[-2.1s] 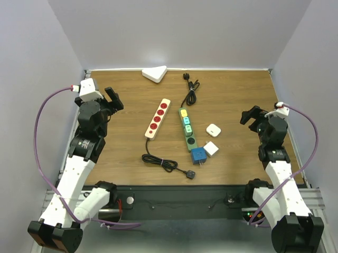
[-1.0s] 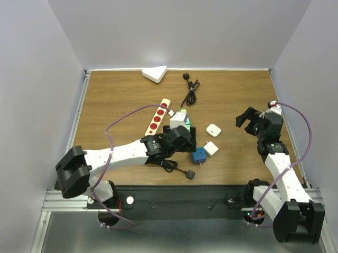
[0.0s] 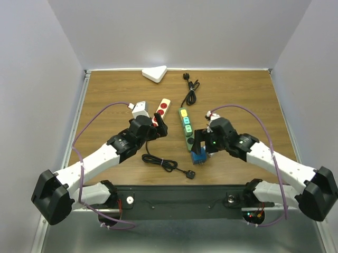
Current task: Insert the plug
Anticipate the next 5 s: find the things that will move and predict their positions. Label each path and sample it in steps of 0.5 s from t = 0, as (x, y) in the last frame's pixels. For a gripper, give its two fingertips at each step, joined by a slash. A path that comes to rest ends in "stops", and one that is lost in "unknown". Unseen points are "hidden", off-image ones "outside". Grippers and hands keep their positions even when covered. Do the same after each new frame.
blue cube plug adapter: (199, 155) (198, 155) (197, 155) (194, 147) (179, 124) (176, 122) (175, 123) (174, 127) (174, 131) (175, 136) (178, 139)
robot's left gripper: (150, 130)/(166, 127) (147, 131)/(164, 129) (147, 133)/(163, 132) (149, 133)/(165, 134) (160, 130)/(173, 132) (164, 127)/(176, 128) (167, 125)/(178, 127) (171, 125)/(178, 127) (170, 125)/(179, 132) (171, 131)/(179, 141) (173, 135)/(180, 145)
robot's right gripper: (192, 148)/(207, 145) (191, 153)/(208, 149) (190, 151)/(202, 148) (190, 140)/(202, 138) (174, 116)/(185, 117) (171, 116)/(182, 118) (171, 117)/(181, 118) (170, 120)/(180, 121) (173, 123)/(184, 122) (176, 123)/(188, 121) (174, 134)/(185, 131)

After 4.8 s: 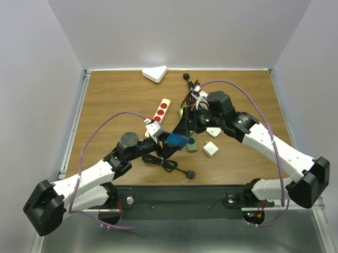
blue cube plug adapter: (177, 141) (180, 136) (183, 130) (185, 119) (179, 106) (183, 106) (186, 107) (189, 108) (193, 111) (198, 109) (199, 110)
cream power strip with red sockets: (158, 119) (158, 119) (158, 119) (158, 119) (158, 119) (157, 119) (150, 117) (144, 114) (143, 112) (147, 103) (157, 106)
robot's left gripper: (173, 135)/(180, 145) (173, 136)/(180, 146) (172, 135)/(180, 146) (154, 128)/(170, 134) (141, 126)/(158, 127) (145, 131)/(160, 132) (151, 131)/(160, 131) (138, 127)/(147, 125) (138, 127)/(147, 124) (140, 109)/(149, 107) (152, 116)/(161, 117)
robot's right gripper: (173, 131)/(184, 128) (173, 139)/(183, 137) (174, 141)/(181, 139) (183, 116)/(191, 113) (174, 106)/(183, 102) (181, 106)/(190, 102) (185, 105)/(195, 101) (187, 108)/(197, 104) (190, 113)/(200, 110) (194, 110)/(205, 108) (195, 110)/(206, 107)

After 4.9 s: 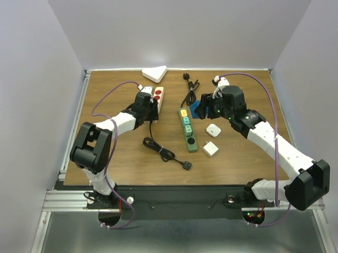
blue cube plug adapter: (199, 109) (200, 114) (198, 115) (198, 116) (198, 116) (199, 116) (203, 115) (210, 115) (214, 112) (214, 109) (212, 108)
cream power strip with red sockets: (156, 105) (162, 110) (162, 112) (162, 112) (162, 112) (162, 111) (164, 113) (168, 117) (171, 119) stops
green power strip: (188, 130) (188, 130) (188, 130) (188, 130) (188, 130) (188, 130) (190, 129) (197, 125) (202, 121) stops
white square charger: (211, 149) (211, 149) (211, 149) (211, 149) (211, 149) (211, 149) (211, 149) (221, 144) (231, 138) stops
white rounded adapter: (213, 130) (213, 130) (213, 130) (213, 130) (213, 130) (213, 130) (213, 130) hidden hidden (224, 116) (224, 116)
robot's left gripper: (149, 115)/(158, 115) (154, 121)/(163, 123) (151, 127)/(165, 128) (151, 136)/(166, 136) (152, 147)/(166, 146) (160, 151)/(169, 151) (182, 150)/(183, 150) (206, 141)/(207, 141) (217, 133)/(219, 133) (197, 128)/(208, 133) (177, 121)/(190, 125)
robot's right gripper: (195, 110)/(206, 107) (195, 115)/(206, 112) (194, 116)/(205, 114) (194, 116)/(204, 114) (193, 117)/(204, 114) (194, 118)/(205, 115) (200, 114)/(212, 113) (206, 114)/(218, 113) (212, 114)/(225, 114) (205, 108)/(217, 108) (209, 106)/(222, 106)

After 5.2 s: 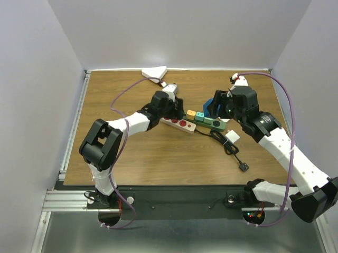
blue cube plug adapter: (212, 108) (213, 111) (212, 112) (210, 117) (212, 118) (212, 118) (213, 119) (213, 120) (212, 123) (203, 133) (187, 144)
cream power strip with red sockets: (173, 121) (173, 121) (173, 121) (173, 121) (173, 121) (173, 121) (173, 121) (172, 126) (171, 137) (170, 150) (169, 153)
robot's left gripper: (170, 110)/(184, 113) (161, 105)/(174, 107) (158, 110)/(171, 112) (157, 111)/(170, 113) (159, 107)/(167, 108) (158, 110)/(164, 110) (159, 109)/(165, 110) (158, 113)/(164, 115) (169, 131)/(175, 133) (165, 143)/(176, 145) (152, 146)/(167, 146)
robot's right gripper: (209, 106)/(222, 106) (210, 109)/(222, 110) (209, 111)/(221, 111) (207, 115)/(219, 115) (208, 115)/(221, 115) (208, 115)/(221, 115) (209, 116)/(221, 116) (210, 118)/(223, 118) (209, 119)/(221, 119) (195, 134)/(207, 133) (182, 144)/(194, 143)

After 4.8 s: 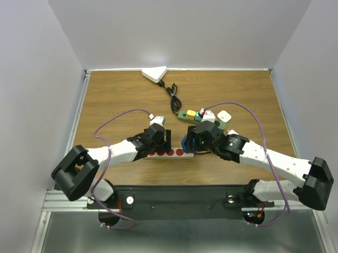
blue cube plug adapter: (190, 143) (182, 146) (183, 145) hidden hidden hidden hidden hidden hidden hidden hidden
robot's left gripper: (156, 145)/(170, 146) (151, 147)/(165, 146) (152, 147)/(166, 146) (152, 147)/(166, 147) (152, 147)/(166, 147) (152, 147)/(166, 147) (152, 147)/(166, 147) (152, 147)/(166, 147) (148, 147)/(163, 146) (142, 146)/(157, 144) (141, 146)/(156, 144)
robot's right gripper: (185, 141)/(198, 140) (177, 144)/(190, 143) (177, 142)/(190, 141) (176, 144)/(189, 142) (176, 144)/(189, 142) (178, 144)/(190, 143) (177, 145)/(190, 143) (176, 145)/(188, 143) (173, 148)/(186, 145) (173, 150)/(186, 148) (174, 154)/(186, 152)

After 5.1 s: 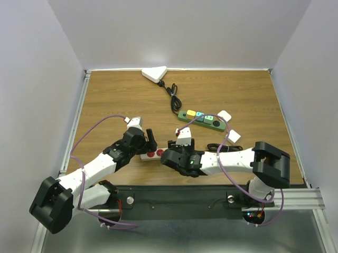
cream power strip with red sockets: (166, 153) (163, 153) (144, 151) (131, 155) (135, 161) stops
white square charger: (233, 137) (233, 137) (233, 137) (233, 137) (233, 137) hidden (233, 137) (233, 137) (233, 137) (228, 134) (224, 132)
robot's left gripper: (141, 145)/(156, 144) (122, 116)/(140, 112) (108, 115)/(126, 109) (104, 113)/(123, 108) (104, 114)/(123, 109) (114, 110)/(132, 108) (190, 114)/(206, 122) (225, 129)/(238, 140) (226, 132)/(238, 144) (227, 133)/(237, 142) (225, 133)/(233, 141)
robot's right gripper: (173, 153)/(186, 151) (170, 150)/(182, 147) (147, 145)/(159, 141) (137, 148)/(148, 143) (135, 141)/(152, 132) (184, 119)/(202, 119) (240, 111)/(256, 120) (261, 107)/(274, 119) (260, 105)/(273, 117) stops

